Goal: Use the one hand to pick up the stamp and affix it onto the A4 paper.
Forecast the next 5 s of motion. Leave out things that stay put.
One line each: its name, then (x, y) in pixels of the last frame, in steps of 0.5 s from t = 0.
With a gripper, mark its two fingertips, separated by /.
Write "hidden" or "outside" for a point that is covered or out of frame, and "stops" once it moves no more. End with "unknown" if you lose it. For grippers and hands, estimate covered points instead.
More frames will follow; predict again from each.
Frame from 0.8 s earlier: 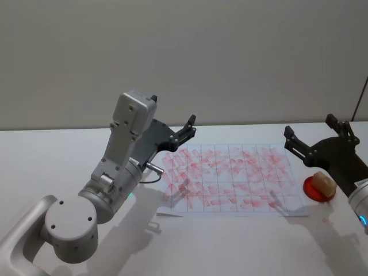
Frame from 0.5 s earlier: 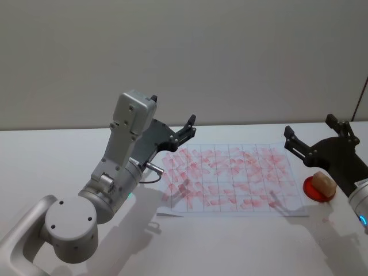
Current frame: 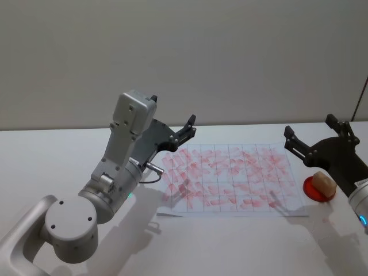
wooden stamp: (324, 185) (324, 185) (324, 185) (324, 185) (324, 185) (324, 185) (324, 184) (321, 184) (317, 185) (310, 174) (286, 160)
robot's right gripper: (287, 132)/(326, 120) (287, 132)/(326, 120) (297, 139)/(337, 128) (316, 162)/(356, 154) (319, 177)/(356, 171) (309, 181)/(343, 175) (299, 183)/(330, 176) (301, 182)/(319, 177) (307, 181)/(314, 180) (301, 172)/(308, 169) (278, 154)/(284, 151)

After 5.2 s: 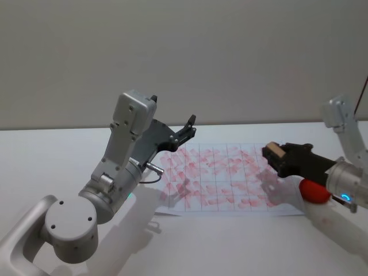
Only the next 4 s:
wooden stamp: (275, 155) (250, 169) (244, 183) (247, 167) (259, 155) (284, 152) (313, 166) (320, 177) (319, 181)
robot's right gripper: (265, 152)/(271, 148) (240, 167)/(244, 163) (234, 182)/(238, 178) (235, 171)/(239, 167) (245, 147)/(250, 142) (272, 148)/(278, 144) (302, 161)/(309, 158) (311, 175)/(318, 172) (310, 175)/(317, 172)

